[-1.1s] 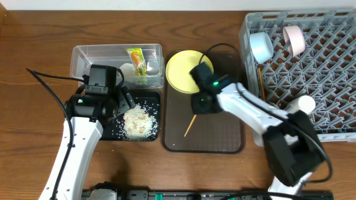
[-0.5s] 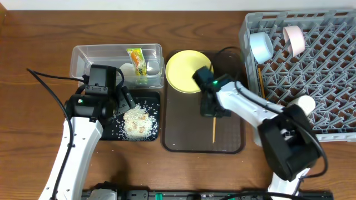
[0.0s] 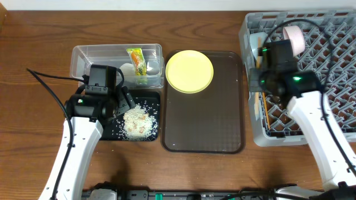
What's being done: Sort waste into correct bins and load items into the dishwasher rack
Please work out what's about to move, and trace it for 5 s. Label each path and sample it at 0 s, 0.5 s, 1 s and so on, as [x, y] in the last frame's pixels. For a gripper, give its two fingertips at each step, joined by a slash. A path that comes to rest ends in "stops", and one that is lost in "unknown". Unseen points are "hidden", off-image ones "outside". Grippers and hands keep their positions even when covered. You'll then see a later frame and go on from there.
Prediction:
yellow plate: [189, 72] [189, 72] [189, 72] [189, 72] [202, 72] [249, 55] [293, 69] [286, 80] stops
wooden chopstick: [258, 78] [261, 88] [264, 98] hidden [264, 98] stops
robot's left gripper: [101, 110]/[126, 99] [101, 110]/[126, 99] [101, 110]/[126, 99] [101, 110]/[126, 99] [101, 110]/[126, 99] [101, 110]/[126, 99] [101, 110]/[126, 99] [101, 109]/[127, 99] [109, 111]/[135, 106] [103, 121]/[133, 118] [100, 124]/[131, 122]
robot's right gripper: [258, 78]/[258, 78] [265, 83]/[267, 83] [234, 68]/[246, 65] [207, 79]/[217, 80] [218, 83]/[218, 83] [293, 46]/[293, 46] [331, 63]/[331, 63] [292, 65]/[316, 65] [268, 77]/[290, 79] [266, 97]/[296, 100] [266, 126]/[297, 129]

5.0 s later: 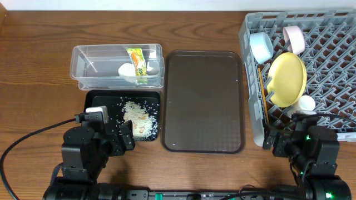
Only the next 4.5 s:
robot's left gripper: [100, 124]/[131, 122] [100, 124]/[131, 122] [100, 125]/[131, 122] [100, 125]/[131, 122] [100, 125]/[131, 122] [99, 125]/[130, 123] [102, 115]/[132, 116] stops
robot's right gripper: [266, 126]/[297, 129] [266, 132]/[297, 136] [271, 117]/[304, 117] [262, 114]/[292, 113] stops

